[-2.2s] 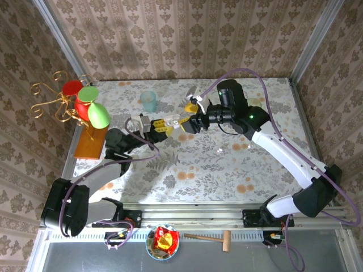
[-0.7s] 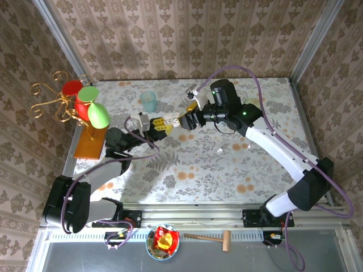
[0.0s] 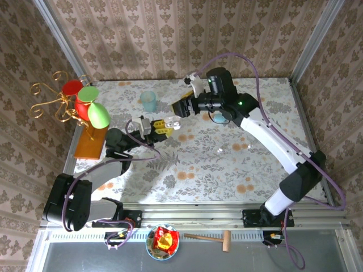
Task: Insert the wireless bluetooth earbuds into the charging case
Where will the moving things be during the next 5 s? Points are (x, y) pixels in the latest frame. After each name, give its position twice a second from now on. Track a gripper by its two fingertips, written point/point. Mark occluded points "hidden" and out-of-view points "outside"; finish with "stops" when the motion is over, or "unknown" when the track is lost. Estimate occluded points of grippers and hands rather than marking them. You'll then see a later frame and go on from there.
white rectangular charging case: (173, 123) (173, 127) (174, 127) (174, 126) (180, 125) (189, 123) (194, 122) stops
robot's left gripper: (171, 125)/(172, 127) (171, 128)/(172, 131) (171, 125)/(172, 127) (173, 127)/(173, 129) (172, 120)/(175, 133) (163, 115)/(176, 133) (159, 121)/(173, 137) (148, 127)/(165, 138) (121, 156)/(142, 155) (113, 170)/(133, 164) (120, 170)/(135, 165)
robot's right gripper: (172, 106)/(182, 99) (175, 118)/(184, 111) (182, 129)/(189, 119) (179, 130)/(180, 123) (179, 128)/(180, 125) (199, 113)/(202, 113) (193, 123)/(197, 124) (193, 123)/(206, 125) (177, 134)/(189, 125) stops

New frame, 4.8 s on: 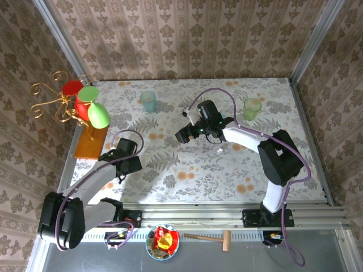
round pinkish-white charging case: hidden hidden hidden (167, 156) (167, 156) (170, 152) (178, 143) (186, 135) (191, 131) (191, 137) (190, 139)
robot's left gripper: (118, 170)/(135, 165) (122, 170)/(134, 166) (140, 163)/(151, 162) (159, 158)/(175, 158) (147, 145)/(167, 142) (139, 150)/(157, 144) (136, 153)/(154, 146) (138, 147)/(157, 143) (162, 127)/(178, 138) (183, 134)/(187, 153) (189, 136)/(189, 149)
robot's right gripper: (177, 135)/(188, 125) (177, 134)/(189, 124) (186, 128)/(199, 121) (190, 128)/(203, 122) (184, 140)/(196, 128) (171, 165)/(175, 149) (169, 160)/(171, 151) (176, 153)/(179, 148) (199, 135)/(202, 131) (199, 141)/(200, 136) (192, 144)/(193, 139)

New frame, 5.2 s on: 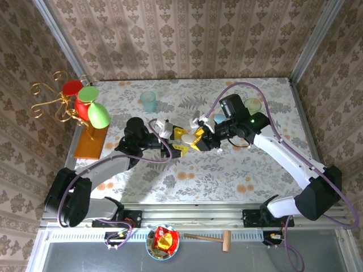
round pinkish-white charging case: (189, 139) (189, 138) (189, 138) (189, 137) (189, 136) (189, 137) (189, 136) (191, 134) stops
robot's right gripper: (192, 145)/(193, 139) (192, 144)/(193, 139) (192, 144)/(193, 139) (192, 145)/(194, 136) (193, 141)/(196, 131) (194, 134)/(199, 124) (195, 131)/(196, 127) (197, 129)/(197, 128) (197, 125)/(198, 125) (197, 127)/(197, 127) (197, 129)/(197, 128)

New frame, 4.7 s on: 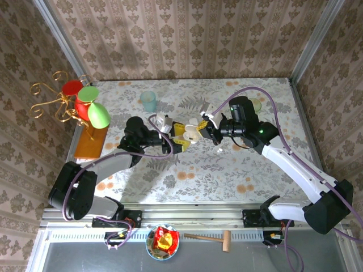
round pinkish-white charging case: (192, 134) (190, 132) (189, 131) (188, 129) (188, 129) (188, 129) (187, 129) stops
robot's left gripper: (189, 131)/(189, 143) (189, 134)/(189, 141) (189, 134)/(189, 140) (185, 131)/(185, 137) stops
robot's right gripper: (197, 129)/(197, 128) (197, 129)/(197, 128) (195, 132)/(199, 123) (208, 121)/(220, 108) (231, 122)/(246, 124) (223, 144)/(234, 149) (215, 148)/(222, 151) (213, 144)/(220, 146) (218, 146)/(224, 146) (216, 146)/(221, 146) (216, 147)/(219, 147)

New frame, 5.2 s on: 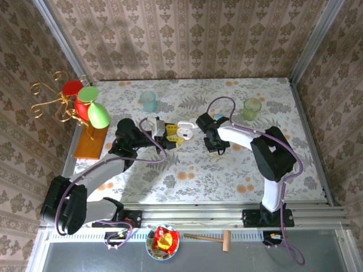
white earbud: hidden hidden hidden (218, 142) (213, 139) (208, 136) (206, 133) (205, 131) (204, 130) (199, 131) (194, 133)
robot's right gripper: (216, 148)/(219, 147) (216, 148)/(220, 147) (217, 147)/(220, 146) (217, 139)/(220, 140) (212, 135)/(214, 137) (208, 132)/(209, 134) (206, 129)/(207, 131) (206, 129)/(207, 131) (206, 127)/(207, 129) (202, 128)/(203, 130) (194, 130)/(195, 131)

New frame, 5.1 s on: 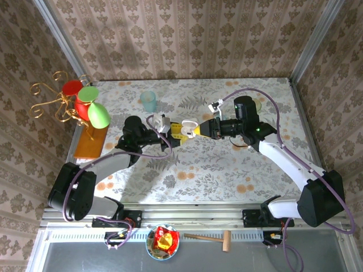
robot's right gripper: (195, 131)/(196, 132) (194, 132)/(195, 132) (195, 129)/(196, 129) (194, 128)/(195, 129) (193, 128)/(197, 128) (205, 131)/(210, 128) (238, 132)/(248, 136) (244, 138)/(256, 141) (241, 135)/(252, 140) (241, 140)/(251, 145) (238, 147)/(246, 151)

